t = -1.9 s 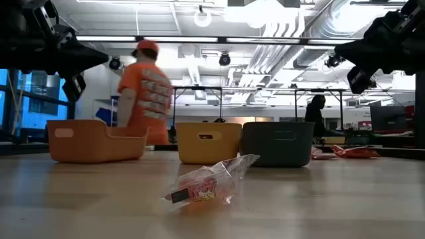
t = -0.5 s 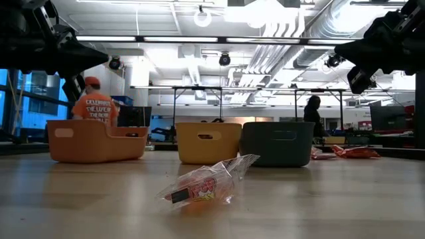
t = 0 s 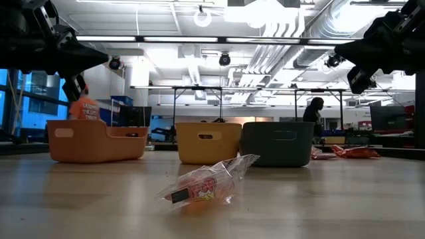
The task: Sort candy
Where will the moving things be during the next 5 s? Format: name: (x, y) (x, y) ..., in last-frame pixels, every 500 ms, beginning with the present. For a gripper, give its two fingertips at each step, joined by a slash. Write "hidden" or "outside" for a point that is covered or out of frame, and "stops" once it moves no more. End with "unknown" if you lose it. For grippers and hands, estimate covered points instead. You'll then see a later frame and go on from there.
small pink-orange wrapped candy: (314, 151) (314, 151) (314, 151) (314, 151) (314, 151) (314, 151) (314, 151) (306, 142) (284, 119) (263, 96) hidden
robot's left gripper: (108, 60)/(108, 60) (108, 60)/(108, 60) (108, 60)/(108, 60) (108, 60)/(108, 60) (108, 60)/(108, 60) (112, 55)/(112, 55) (109, 24)/(109, 24) (118, 25)/(118, 24) (125, 34)/(125, 33) (128, 14)/(127, 13) (150, 24)/(150, 23)
robot's right gripper: (335, 52)/(335, 52) (335, 52)/(335, 52) (335, 52)/(335, 52) (346, 43)/(346, 43) outside (296, 27)/(296, 27) (292, 110)/(299, 110) (296, 145)/(308, 143) (310, 161)/(321, 159) (280, 119)/(281, 119) (262, 103)/(262, 104)

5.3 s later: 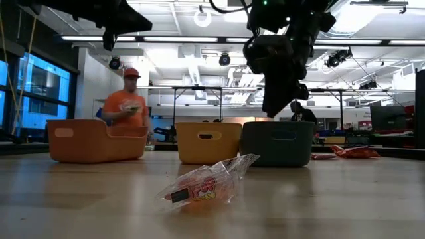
flat red candy packet: (323, 157) (323, 157) (323, 157) hidden hidden hidden hidden (225, 66) (214, 83) hidden hidden
robot's left gripper: (152, 27)/(153, 26) (153, 19)/(153, 17) (153, 18)/(153, 17) (153, 19)/(153, 18) (153, 20)/(153, 19) (152, 24)/(152, 23) (153, 21)/(153, 20) outside (154, 7)/(155, 6) outside (163, 7)/outside
robot's right gripper: (266, 112)/(271, 118) (288, 114)/(297, 113) (333, 152)/(337, 154) (322, 158)/(318, 153) (285, 143)/(279, 137) (276, 158)/(268, 153) (282, 158)/(281, 158) (248, 90)/(248, 91) (206, 76)/(206, 77) (220, 80)/(223, 89) (317, 115)/(325, 113)

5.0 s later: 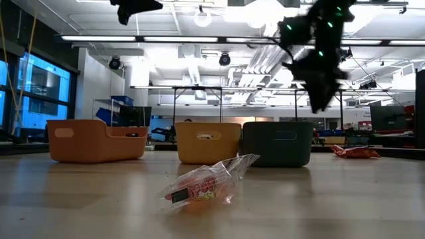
small red-orange wrapped candy: hidden hidden hidden hidden hidden hidden hidden hidden hidden (249, 109) (212, 92)
robot's left gripper: (163, 7)/outside (170, 25)/(171, 19) (171, 29)/(173, 22) outside (163, 6)/outside (164, 7)/(166, 1) (164, 8)/(166, 2) (164, 8)/(166, 2) (164, 9)/(166, 2) (161, 15)/(164, 10) (154, 32)/(157, 28)
robot's right gripper: (317, 115)/(325, 113) (348, 144)/(364, 142) (357, 157)/(368, 157) (315, 115)/(316, 115) (234, 81)/(235, 83) (212, 107)/(217, 112) (279, 119)/(288, 118) (297, 145)/(308, 144) (297, 152)/(299, 152) (242, 101)/(243, 102) (211, 110)/(214, 113)

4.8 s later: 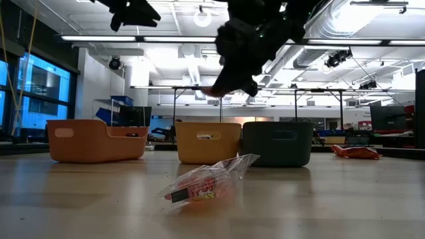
robot's left gripper: (157, 25)/(160, 20) (144, 47)/(149, 43) (119, 120)/(124, 120) (112, 146)/(117, 148) (111, 154)/(112, 155) (132, 120)/(132, 119) (191, 71)/(191, 70) (204, 81)/(207, 73) (118, 110)/(130, 110) (86, 127)/(100, 128) (75, 142)/(90, 143)
robot's right gripper: (213, 96)/(213, 97) (203, 96)/(209, 107) (215, 68)/(221, 78) (221, 66)/(227, 76) (222, 64)/(228, 76) (237, 42)/(243, 53) (249, 34)/(256, 42) (253, 37)/(260, 46) (255, 39)/(262, 47) stops

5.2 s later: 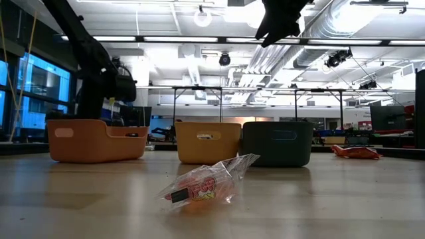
tan wrapped candy: hidden hidden (181, 86) (193, 70) hidden hidden hidden hidden hidden hidden hidden
robot's left gripper: (75, 146)/(90, 147) (84, 152)/(91, 152) (146, 120)/(146, 120) (187, 94)/(188, 93) (189, 83)/(197, 71) outside outside outside outside (200, 42)/(200, 41) (207, 73)/(213, 61)
robot's right gripper: (256, 40)/(262, 47) (260, 43)/(266, 50) (263, 28)/(269, 35) (259, 21)/(266, 29) (260, 18)/(264, 28) outside/(260, 10) outside outside/(245, 3) outside/(254, 2) outside outside

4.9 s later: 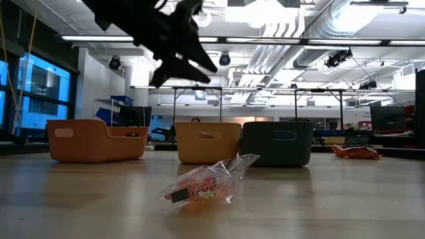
yellow wrapped candy: hidden hidden hidden hidden hidden hidden hidden hidden (3, 52) (107, 72) (212, 92)
robot's left gripper: (211, 80)/(217, 71) (72, 62)/(73, 43) outside outside outside outside outside outside outside (155, 58)/(155, 58) (215, 97)/(219, 95)
robot's right gripper: outside outside outside outside outside outside outside outside/(268, 3) outside outside outside

